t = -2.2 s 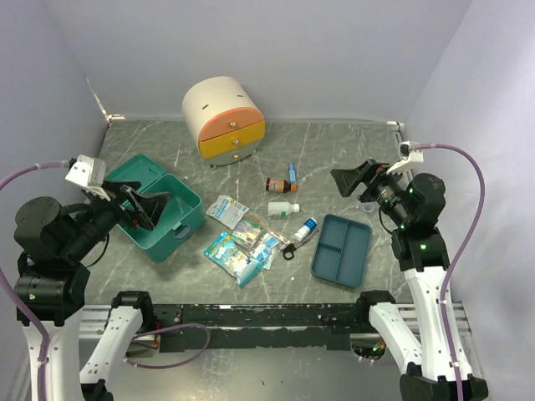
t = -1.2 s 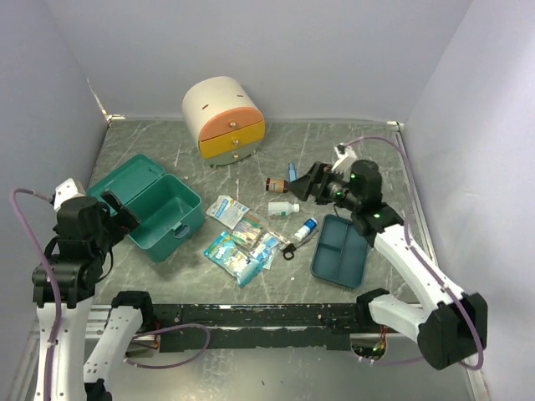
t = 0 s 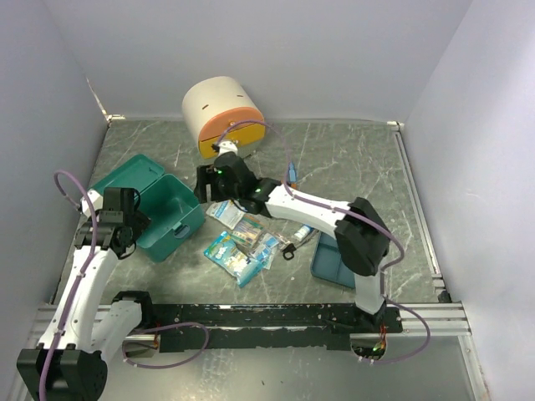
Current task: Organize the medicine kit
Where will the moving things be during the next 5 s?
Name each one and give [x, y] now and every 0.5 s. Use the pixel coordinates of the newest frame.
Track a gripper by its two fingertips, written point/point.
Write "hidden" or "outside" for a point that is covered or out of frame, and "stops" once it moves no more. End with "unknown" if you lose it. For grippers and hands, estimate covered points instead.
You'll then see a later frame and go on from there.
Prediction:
teal medicine box with hinged lid: [153, 206] [162, 206] [174, 206] [181, 203] stops
robot's left gripper: [122, 245]/[140, 224] [124, 240]/[143, 221] [134, 228]/[154, 213] [141, 220]/[162, 207] [131, 213]/[154, 199] [151, 209]/[175, 205] [152, 208]/[176, 206] [152, 208]/[176, 206] [154, 208]/[177, 206] [157, 208]/[179, 206] [165, 208]/[185, 206]
robot's right gripper: [196, 192]/[216, 188] [201, 200]/[220, 196] [216, 210]/[233, 208] [219, 215]/[235, 213] [215, 200]/[234, 198] [275, 199]/[292, 205] [284, 199]/[294, 213] [289, 198]/[296, 212] [291, 200]/[297, 213] [290, 198]/[296, 208] [286, 198]/[296, 209]

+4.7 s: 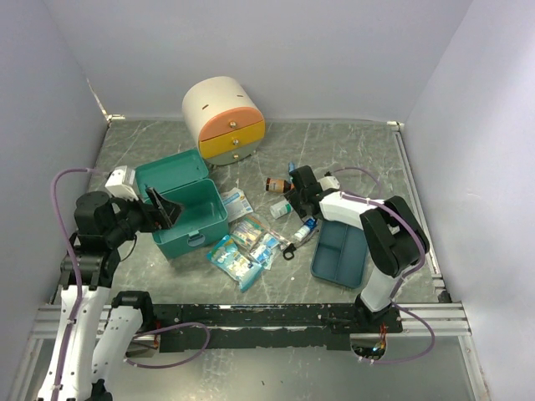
white bottle with green label: [283, 207] [281, 209] [280, 210] [279, 211] [277, 213] [274, 215] [272, 216] [225, 204] [196, 204] hidden hidden
robot's left gripper: [161, 207]/[182, 206] [168, 205]/[187, 203] [183, 196]/[197, 192] [241, 216]/[257, 214] [266, 220]/[279, 220] [269, 220]/[279, 220] [269, 224]/[277, 224] [225, 212]/[235, 210] [194, 216]/[206, 210] [198, 212]/[208, 207] [208, 220]/[218, 215]
robot's right gripper: [289, 198]/[296, 207] [284, 199]/[292, 207] [280, 191]/[289, 197] [273, 205]/[281, 206] [270, 208]/[277, 208] [267, 208]/[273, 209] [266, 208]/[272, 209] [271, 190]/[284, 193] [274, 190]/[289, 194] [277, 190]/[293, 194] [279, 193]/[295, 198]

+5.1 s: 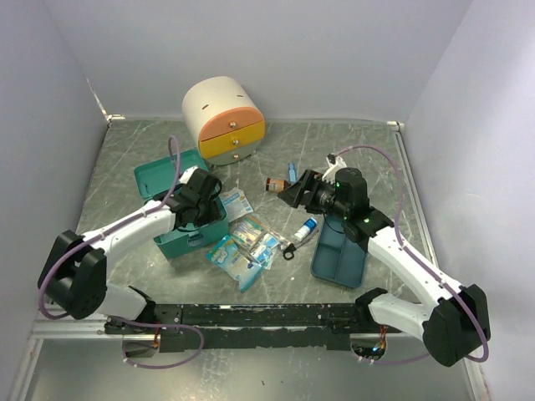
robot's left gripper: [209, 220]/[219, 215] [215, 226]/[226, 222] [213, 223]/[230, 218] [209, 220]/[221, 216] [214, 224]/[221, 222] [195, 209]/[212, 204] [182, 207]/[205, 203] [181, 206]/[204, 203] [182, 206]/[205, 204] [183, 206]/[206, 204] [197, 207]/[219, 208]
robot's right gripper: [280, 194]/[295, 198] [282, 193]/[298, 198] [283, 193]/[300, 198] [284, 193]/[301, 198] [285, 193]/[302, 199] [285, 176]/[301, 186] [276, 176]/[293, 187] [277, 183]/[295, 193] [276, 190]/[290, 196] [282, 185]/[293, 189] [273, 184]/[284, 186]

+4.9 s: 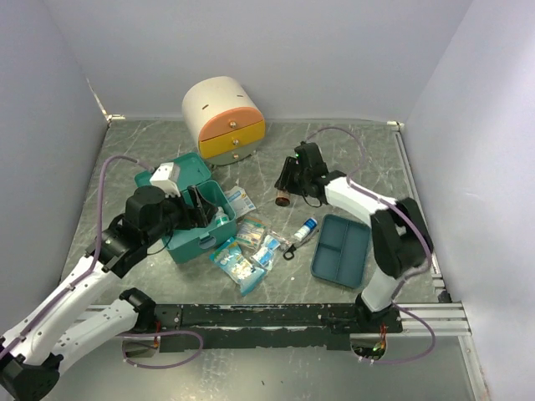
brown bottle with orange cap: [284, 192] [256, 190] [235, 188] [223, 190] [206, 194] [189, 198] [194, 206] hidden hidden hidden [208, 224]
robot's left gripper: [194, 207]/[216, 207] [225, 205]/[239, 206] [224, 202]/[235, 203] [226, 197]/[234, 198] [213, 201]/[220, 200] [189, 210]/[198, 205] [191, 218]/[202, 213] [192, 222]/[203, 216] [196, 231]/[206, 225] [198, 236]/[215, 228] [196, 218]/[213, 210]
robot's right gripper: [276, 186]/[288, 189] [234, 190]/[243, 188] [224, 184]/[230, 182] [215, 186]/[220, 183] [211, 181]/[222, 177] [234, 179]/[253, 179] [253, 187]/[274, 188] [263, 198]/[285, 199] [261, 206]/[283, 206] stops

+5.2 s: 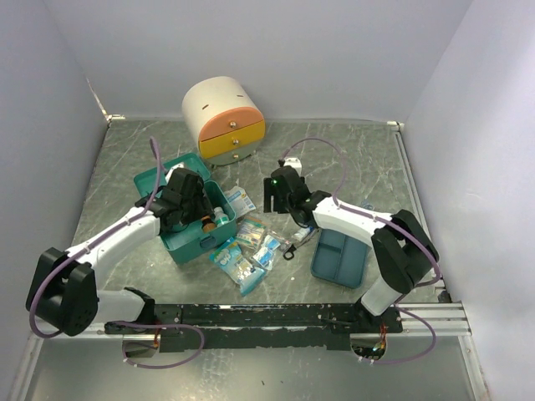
teal medicine box with hinged lid: [186, 208] [186, 208] [186, 208] [186, 208] [186, 208] [185, 209] [168, 218] [164, 234] stops
white bottle with green label: [222, 217] [222, 217] [222, 217] [222, 217] [222, 217] [220, 217] [209, 215] [204, 221] [203, 220] [203, 218] hidden
brown bottle with orange cap: [208, 224] [208, 224] [208, 224] [208, 224] [208, 224] [207, 224] [200, 228] [198, 239] [199, 238] [201, 231] hidden
robot's left gripper: [194, 216]/[211, 209] [194, 221]/[206, 217] [202, 221]/[210, 219] [196, 212]/[214, 208] [184, 206]/[201, 202] [190, 226]/[201, 224] [199, 230]/[210, 227] [192, 233]/[202, 231] [191, 248]/[196, 247] [197, 234]/[205, 232] [197, 229]/[207, 226]
robot's right gripper: [267, 202]/[288, 202] [278, 198]/[298, 197] [281, 196]/[301, 196] [279, 192]/[299, 193] [258, 205]/[277, 203] [239, 227]/[253, 221] [223, 222]/[238, 216] [221, 214]/[237, 209] [232, 217]/[248, 212] [247, 223]/[264, 219] [252, 241]/[267, 234]

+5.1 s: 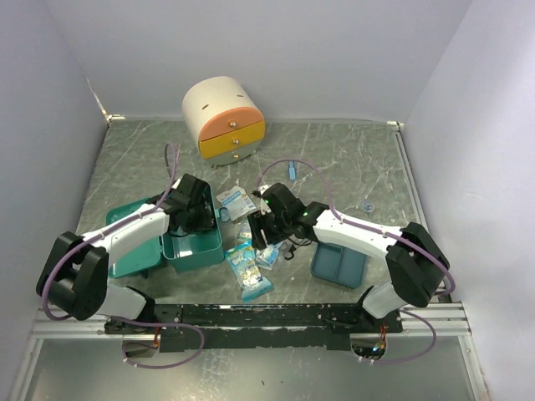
large blue cotton pouch: [248, 272] [248, 272] [248, 272] [248, 271] [247, 270] [241, 250] [231, 216] [222, 186] [216, 188] [204, 204] [192, 223]
robot's left gripper: [197, 229]/[211, 224] [202, 231]/[212, 225] [202, 224]/[212, 215] [187, 219]/[202, 210] [182, 213]/[202, 205] [191, 211]/[210, 205] [210, 195]/[226, 191] [221, 193]/[227, 192] [215, 195]/[218, 196] [198, 202]/[200, 204] [185, 226]/[187, 229]
robot's right gripper: [253, 245]/[268, 238] [255, 255]/[267, 248] [250, 262]/[258, 257] [249, 265]/[258, 261] [250, 266]/[253, 265] [253, 247]/[254, 247] [244, 196]/[245, 196] [227, 186]/[228, 186] [227, 182]/[239, 182] [252, 173]/[265, 175] [265, 174]/[278, 177]

